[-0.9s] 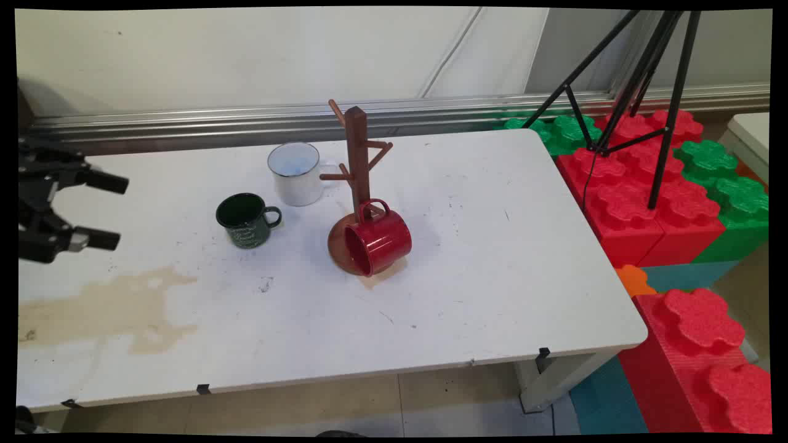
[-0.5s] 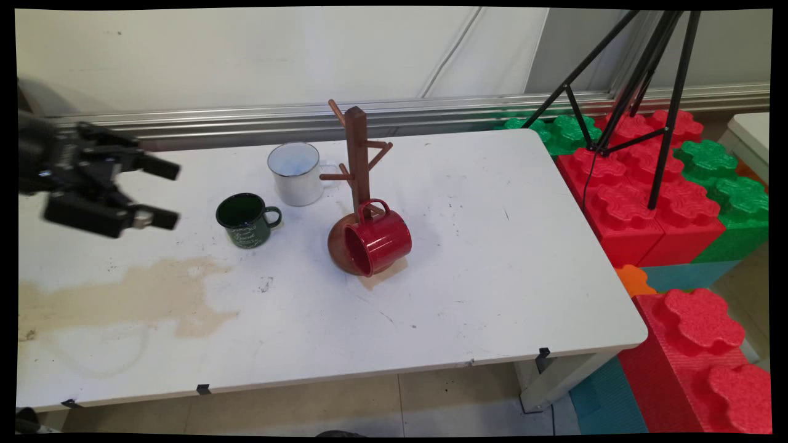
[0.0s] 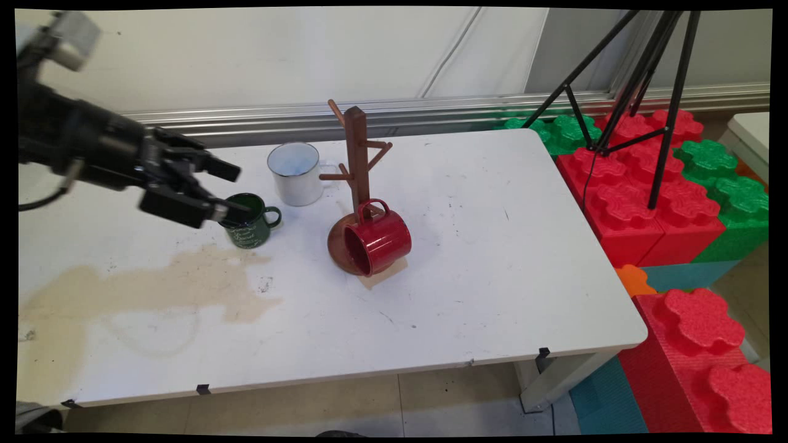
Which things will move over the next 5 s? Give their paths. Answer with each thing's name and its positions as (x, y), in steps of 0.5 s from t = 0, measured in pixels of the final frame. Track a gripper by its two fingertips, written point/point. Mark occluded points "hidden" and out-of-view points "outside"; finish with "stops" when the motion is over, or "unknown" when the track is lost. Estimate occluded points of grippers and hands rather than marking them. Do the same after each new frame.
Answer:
red mug: (377, 240) (377, 240) (377, 240) (377, 240) (377, 240) (377, 240) (377, 239) (378, 237) (378, 228) stops
black robot gripper: (250, 217)/(239, 175) (295, 234)/(279, 198) (325, 248)/(306, 217) (348, 261)/(326, 233) (368, 266)/(344, 241) (386, 267)/(362, 245) (398, 264)/(372, 242) (400, 258)/(376, 240) (390, 249)/(380, 240) stops

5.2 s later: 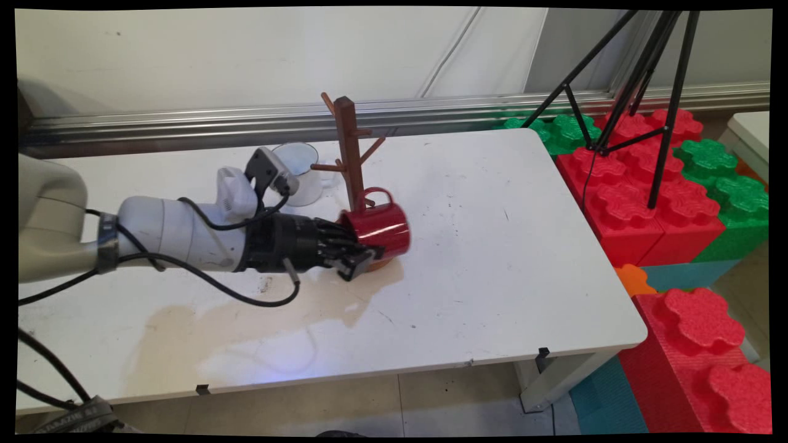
red mug: (376, 229) (362, 235) (352, 246) (324, 256) (257, 257) (204, 254) (185, 257) (166, 259) (162, 263) (169, 269) (176, 275)
black robot gripper: (383, 252)/(378, 246) (367, 262)/(363, 255) (354, 275)/(351, 267) (320, 285)/(318, 278) (246, 286)/(247, 279) (189, 283)/(192, 276) (171, 284)/(174, 276) (152, 284)/(155, 277) (146, 288)/(150, 281) (152, 295)/(156, 287) (158, 302)/(163, 294)

